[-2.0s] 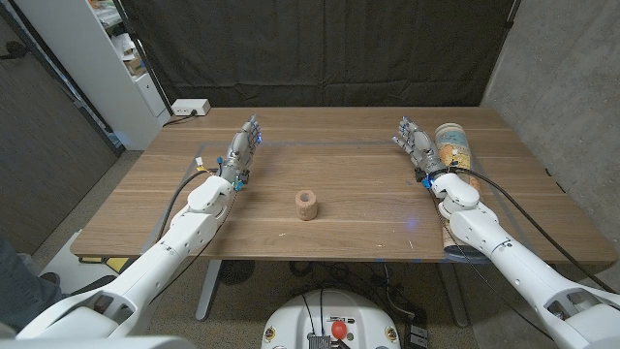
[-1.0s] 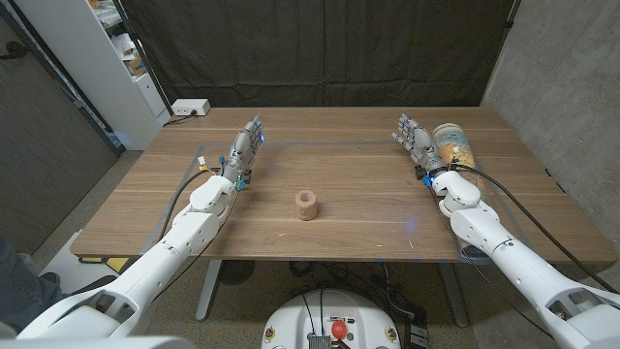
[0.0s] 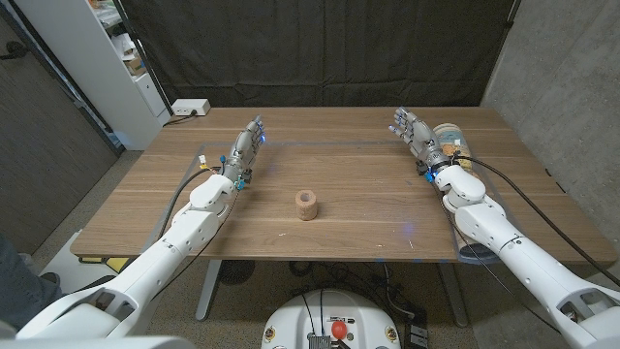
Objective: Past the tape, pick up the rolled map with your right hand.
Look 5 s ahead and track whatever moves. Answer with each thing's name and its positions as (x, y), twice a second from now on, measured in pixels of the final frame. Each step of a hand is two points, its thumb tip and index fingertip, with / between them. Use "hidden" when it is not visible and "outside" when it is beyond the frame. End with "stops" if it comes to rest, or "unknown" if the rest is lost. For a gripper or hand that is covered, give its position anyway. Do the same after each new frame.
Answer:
right robot hand: (389, 127)/(400, 108) (389, 125)/(400, 105) (389, 122)/(398, 102) (391, 121)/(397, 101) (392, 119)/(397, 99) (394, 117)/(398, 97) (396, 115)/(401, 94) (400, 114)/(404, 93) (406, 114)/(409, 93) (413, 113)/(415, 93) (418, 110)/(423, 94)

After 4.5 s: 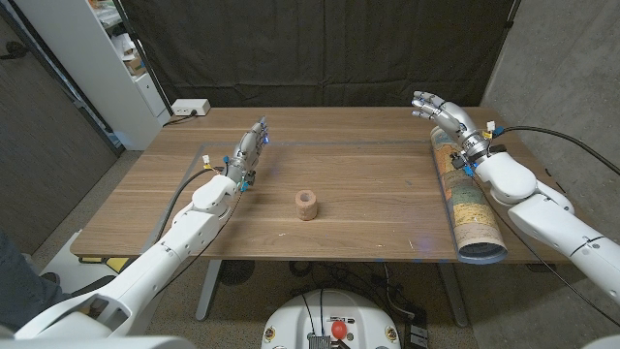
right robot hand: (413, 113)/(415, 93) (418, 110)/(423, 94) (424, 106)/(431, 95) (426, 108)/(435, 97) (428, 111)/(438, 99) (429, 113)/(442, 102) (430, 115)/(444, 103) (429, 117)/(447, 104) (430, 119)/(449, 105) (431, 121)/(451, 105) (433, 122)/(455, 106)

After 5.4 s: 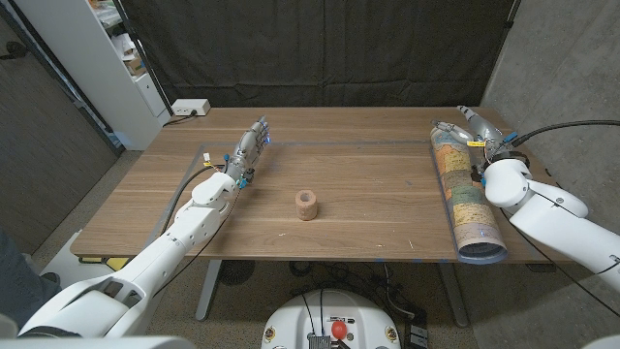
right robot hand: (434, 124)/(458, 107) (435, 126)/(460, 110) (434, 128)/(463, 113) (434, 130)/(465, 116) (434, 132)/(467, 119) (435, 136)/(469, 124) (435, 140)/(470, 130) (434, 143)/(469, 133) (435, 146)/(468, 136) stops

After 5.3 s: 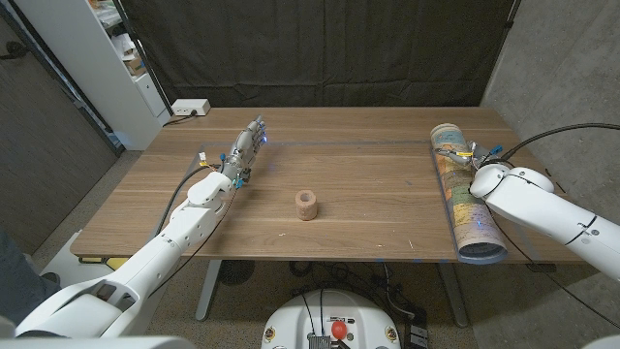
right robot hand: (435, 150)/(468, 142) (435, 151)/(467, 145) (435, 153)/(465, 148) (436, 155)/(462, 150) (434, 157)/(458, 152) (433, 159)/(453, 153) (433, 161)/(450, 153) stops

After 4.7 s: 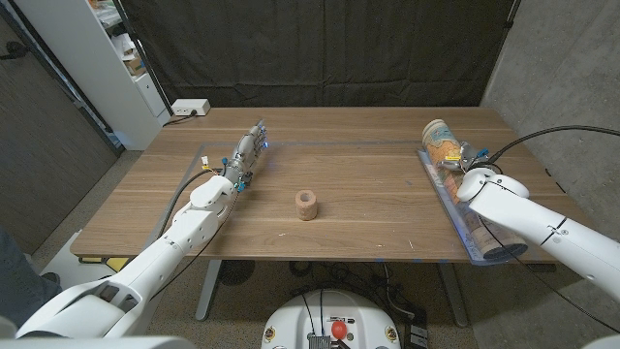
rolled map in clear packaging: (469, 192) (467, 190) (467, 188) (467, 184) (468, 181) (469, 177) (469, 173) (467, 168) (466, 164) (465, 159) (464, 157)
right robot hand: (438, 164)/(451, 151) (437, 160)/(451, 147) (437, 157)/(451, 143) (437, 151)/(451, 138) (438, 147)/(452, 133) (438, 143)/(453, 128) (437, 139)/(453, 123) (436, 135)/(452, 118) (435, 130)/(450, 113) (435, 125)/(449, 109) (434, 123)/(449, 107)

